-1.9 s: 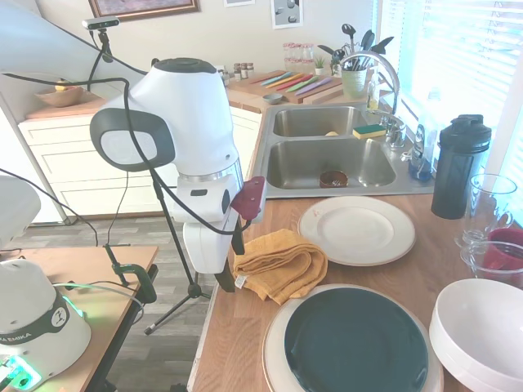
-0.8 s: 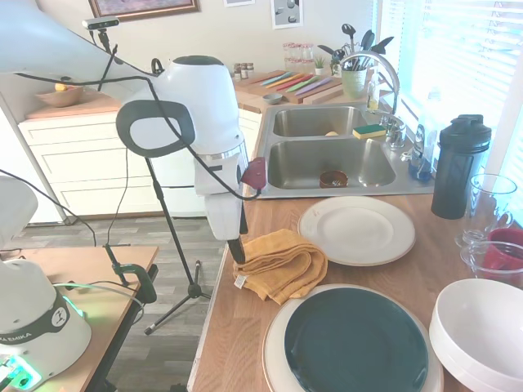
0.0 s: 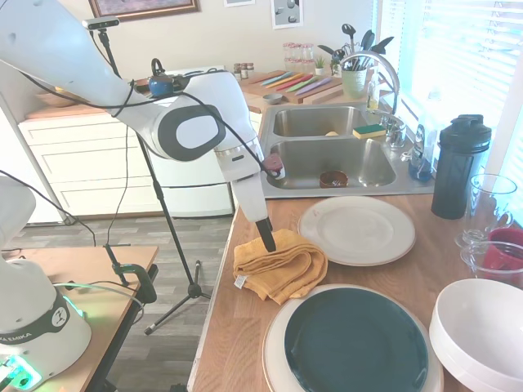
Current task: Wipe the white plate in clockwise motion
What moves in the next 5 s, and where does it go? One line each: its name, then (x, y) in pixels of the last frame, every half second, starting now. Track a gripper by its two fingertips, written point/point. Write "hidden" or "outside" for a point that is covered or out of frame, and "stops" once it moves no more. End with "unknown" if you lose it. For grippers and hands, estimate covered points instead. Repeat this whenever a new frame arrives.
orange towel: (280, 265) (279, 268) (279, 272) (280, 277) (280, 277) (279, 277) (287, 259) (299, 236) (324, 206) (341, 206) (350, 211)
gripper: (271, 246)/(268, 227) (267, 258)/(265, 243) (264, 270)/(264, 255) (265, 276)/(266, 259) (265, 278)/(266, 266) (264, 273)/(264, 270) (260, 265)/(261, 263) (279, 225)/(280, 224) (306, 188)/(306, 187) (326, 186)/(326, 185) (326, 211)/(326, 209)

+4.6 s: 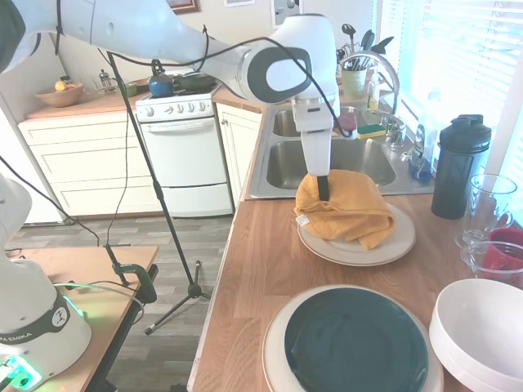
orange towel: (344, 207) (352, 212) (360, 216) (384, 224) (388, 234) (355, 229) (343, 217) (347, 217) (360, 226) (373, 236) (365, 232)
white plate with red marks: (356, 230) (359, 230) (362, 229) (378, 234) (378, 234) (376, 234) (366, 237) stops
gripper: (326, 192)/(326, 191) (326, 212)/(326, 211) (341, 211)/(341, 209) (364, 218)/(364, 217) (367, 228)/(367, 227) (332, 226)/(332, 225) (318, 207)/(318, 206) (339, 205)/(339, 204) (363, 215)/(363, 213) (368, 229)/(368, 227) (338, 224)/(338, 222)

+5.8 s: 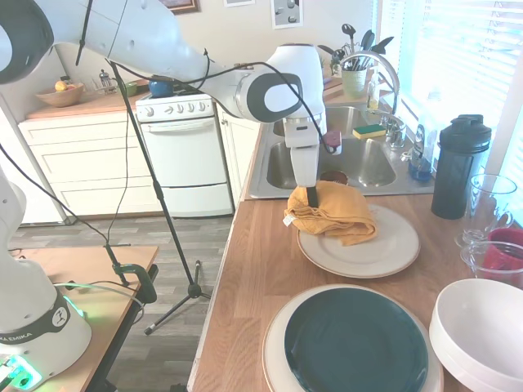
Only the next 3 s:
orange towel: (332, 212) (310, 182) (290, 180) (273, 189) (272, 199) stops
gripper: (315, 204)/(315, 202) (296, 165)/(296, 164) (266, 156)/(266, 155) (256, 183)/(256, 182) (254, 201)/(254, 200) stops

